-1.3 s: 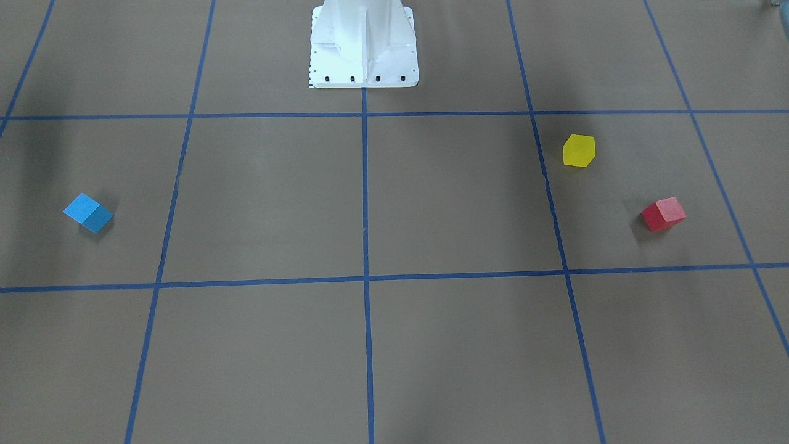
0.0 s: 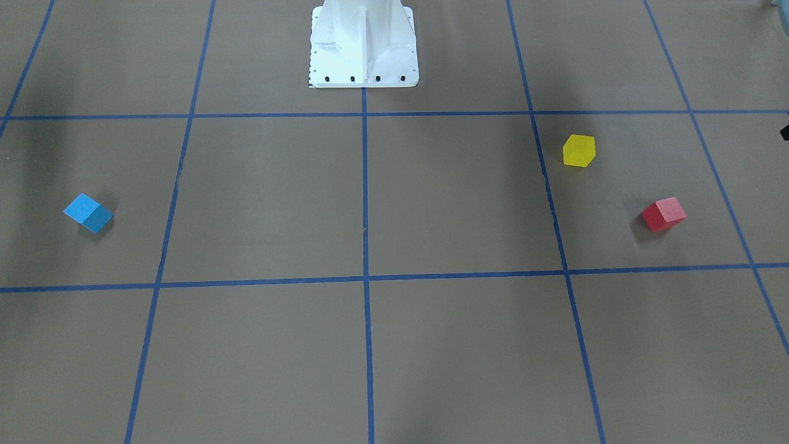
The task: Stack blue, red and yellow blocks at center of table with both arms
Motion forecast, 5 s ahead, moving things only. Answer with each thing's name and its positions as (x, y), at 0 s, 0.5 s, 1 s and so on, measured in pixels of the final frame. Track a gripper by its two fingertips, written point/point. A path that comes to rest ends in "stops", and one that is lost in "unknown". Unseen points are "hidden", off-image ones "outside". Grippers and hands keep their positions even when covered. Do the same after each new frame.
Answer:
blue block: (88, 212) (88, 212) (88, 212) (88, 212) (88, 212) (88, 212) (88, 213) (104, 221) (167, 225) (249, 217) (330, 210)
robot's right gripper: outside (16, 173)/outside (81, 176)/(41, 164) (101, 200)/(64, 185) (107, 211)/(70, 196) (107, 215)/(74, 200) (103, 215)/(78, 205) (117, 220)/(96, 212) (197, 228)/(172, 222) (302, 208)/(276, 206) (353, 205)/(328, 204)

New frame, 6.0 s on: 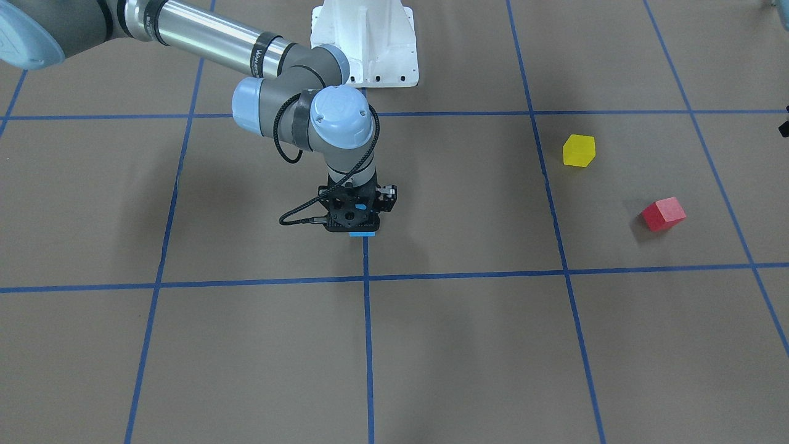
red block: (663, 215) (663, 215) (663, 215) (663, 215) (663, 215) (663, 215) (663, 215) (663, 215) (663, 215) (641, 215) (592, 215)
robot's left gripper: outside/(785, 132) outside/(785, 131) outside/(785, 131) outside/(786, 131) outside/(786, 131) outside/(756, 144) (733, 178)/(693, 181) (697, 198)/(660, 204) (682, 207)/(645, 213) (670, 211)/(648, 214) (641, 213)/(617, 215)
robot's right gripper: (376, 219)/(351, 219) (376, 219)/(351, 219) (377, 218)/(352, 218) (377, 217)/(353, 218) (384, 216)/(347, 218) (374, 211)/(328, 214) (293, 201)/(248, 203) (283, 201)/(237, 202) (279, 201)/(234, 202) (279, 201)/(234, 202) (261, 200)/(215, 202)

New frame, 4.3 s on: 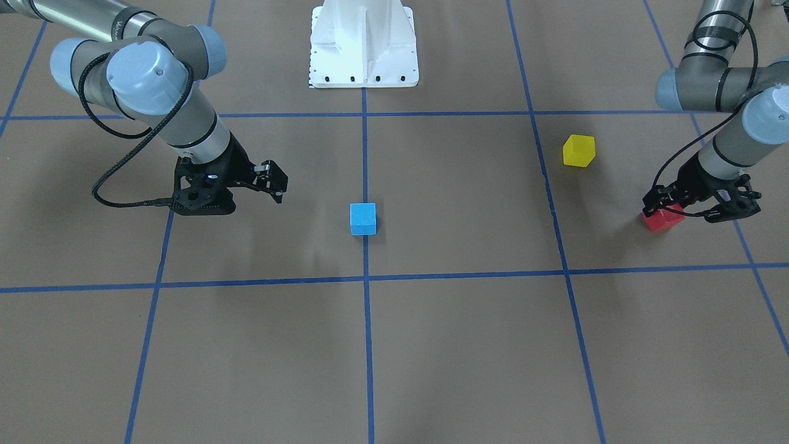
red block: (663, 215) (614, 215) (565, 215) (465, 200) (402, 195) (382, 200) (365, 205) stops
robot's left gripper: (679, 208)/(646, 214) (661, 210)/(638, 213) (587, 213)/(562, 213) (464, 192)/(436, 191) (392, 199)/(364, 199) (379, 204)/(351, 205) stops
robot's right gripper: (279, 201)/(234, 202) (276, 201)/(231, 202) (223, 205)/(176, 207) (143, 217)/(94, 218) (107, 218)/(56, 219) stops

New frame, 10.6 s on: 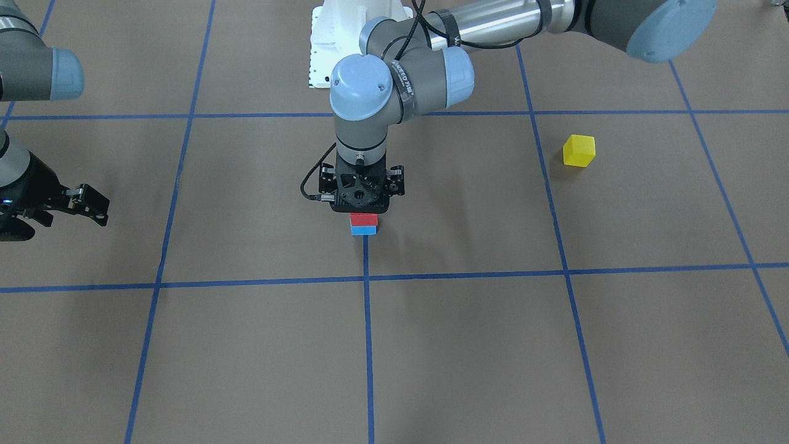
yellow block: (579, 150) (579, 150) (579, 150) (579, 150) (579, 150) (579, 150) (574, 151) (531, 151) (487, 151) (448, 158) (414, 172)
robot's left gripper: (387, 202)/(341, 200) (448, 165)/(401, 160) (553, 150)/(509, 143) (599, 152)/(558, 146) (604, 155)/(564, 148) (606, 159)/(566, 153) (600, 156)/(563, 150) (582, 148)/(559, 144) (532, 144)/(508, 139) (448, 157)/(420, 155) (389, 182)/(360, 183)

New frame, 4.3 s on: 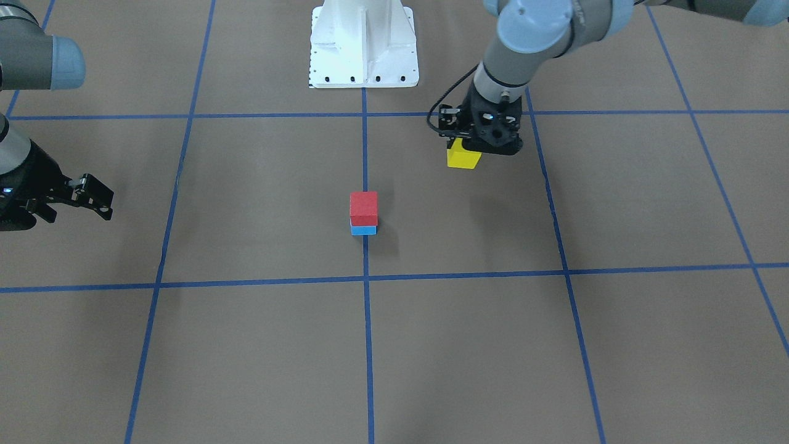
yellow block: (464, 152) (430, 166) (396, 180) (364, 194) stops
robot's left gripper: (478, 150)/(452, 147) (412, 173)/(383, 172) (381, 187)/(352, 188) (378, 193)/(350, 194) (376, 195)/(348, 196) (373, 194)/(345, 196) (375, 195)/(347, 196) (376, 196)/(348, 198) (376, 197)/(348, 198) (384, 195)/(340, 197) (389, 188)/(340, 189)

